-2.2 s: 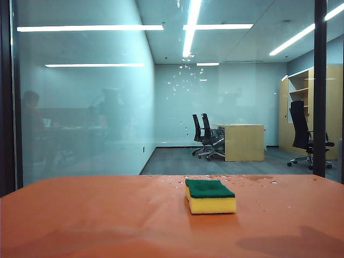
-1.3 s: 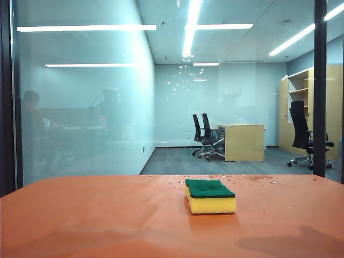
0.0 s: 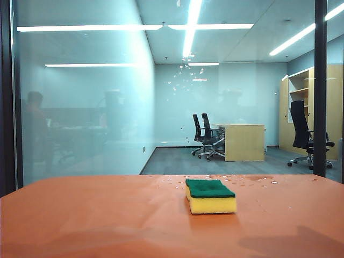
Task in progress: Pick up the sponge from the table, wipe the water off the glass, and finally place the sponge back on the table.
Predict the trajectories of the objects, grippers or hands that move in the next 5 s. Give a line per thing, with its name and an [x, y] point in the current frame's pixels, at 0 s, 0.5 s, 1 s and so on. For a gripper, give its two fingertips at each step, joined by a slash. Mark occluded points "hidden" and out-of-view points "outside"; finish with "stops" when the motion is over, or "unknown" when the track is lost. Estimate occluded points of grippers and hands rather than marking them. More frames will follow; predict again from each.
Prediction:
robot's left gripper: outside [8, 116]/[8, 116] [14, 115]/[14, 115] [14, 118]/[14, 118] [14, 122]/[14, 122] stops
robot's right gripper: outside outside [324, 78]/[326, 79] [258, 101]/[280, 114] [238, 142]/[264, 158] [211, 161]/[234, 177] [202, 175]/[226, 190] [199, 169]/[224, 185] [202, 158]/[226, 174] [211, 157]/[237, 171] [212, 179]/[238, 194]

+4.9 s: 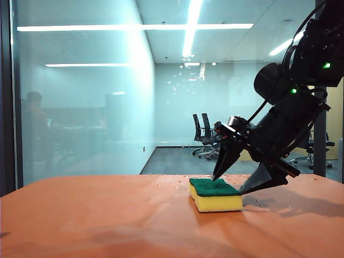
green and yellow sponge: [215, 195] [211, 195] [211, 195] [211, 177] [212, 138] [224, 93] [219, 82] [216, 62] [213, 68] [208, 83] [201, 107]
robot's right gripper: [212, 178]/[238, 193] [201, 188]/[226, 201] [214, 195]/[216, 196] [211, 171]/[213, 172] [215, 134]/[216, 135] [226, 87]/[227, 87] [220, 76]/[221, 76] [218, 54]/[219, 54] [215, 63]/[216, 62] [210, 81]/[211, 81] [201, 108]/[203, 108]

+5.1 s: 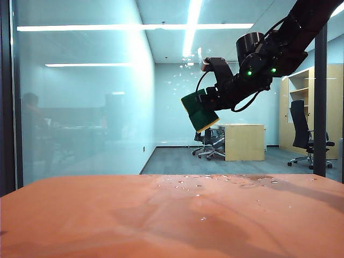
green and yellow sponge: [200, 111] [195, 85] [188, 61] [183, 69] [177, 105] [180, 109] [179, 78] [180, 60] [176, 83] [178, 97] [189, 72]
robot's right gripper: [201, 107]/[202, 107] [197, 83]/[199, 83] [190, 47]/[191, 47] [183, 67]/[184, 67] [180, 105]/[181, 105] [181, 107]/[182, 107] [182, 75]/[183, 75] [186, 48]/[187, 48] [175, 82]/[176, 82] [179, 101]/[181, 101] [190, 60]/[191, 60]

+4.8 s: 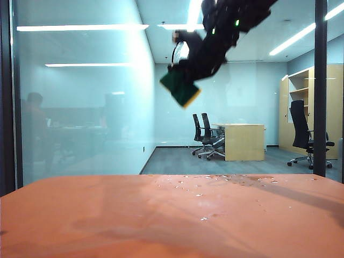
green and yellow sponge: [180, 87] [201, 54] [220, 34] [244, 18] [255, 6] [279, 8] [300, 34] [293, 87] [256, 126] [224, 158] [205, 194]
robot's right gripper: [181, 85]/[183, 85] [205, 45]/[207, 45] [219, 30]/[221, 30] [249, 12]/[250, 12] [253, 7]/[255, 7] [277, 2]/[279, 2] [301, 25]/[303, 25] [296, 78]/[298, 79] [263, 116]/[265, 117] [227, 148]/[229, 150] [209, 189]/[211, 191]

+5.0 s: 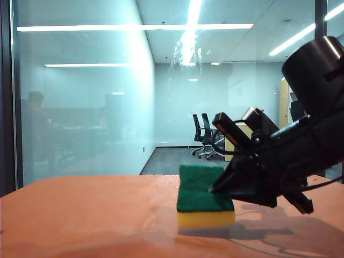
green and yellow sponge: [205, 196] [198, 211] stops
robot's left gripper: [9, 124]/[9, 124] [9, 123]/[9, 123] [9, 124]/[9, 124] [9, 123]/[9, 123] [9, 124]/[9, 124] [9, 124]/[9, 124] [9, 124]/[9, 124] [9, 124]/[9, 124] [2, 125]/[2, 125] outside outside
robot's right gripper: [210, 190]/[211, 192] [198, 182]/[218, 202] [199, 160]/[220, 183] [220, 123]/[221, 124] [263, 89]/[264, 90] [314, 72]/[315, 73] outside outside outside outside outside

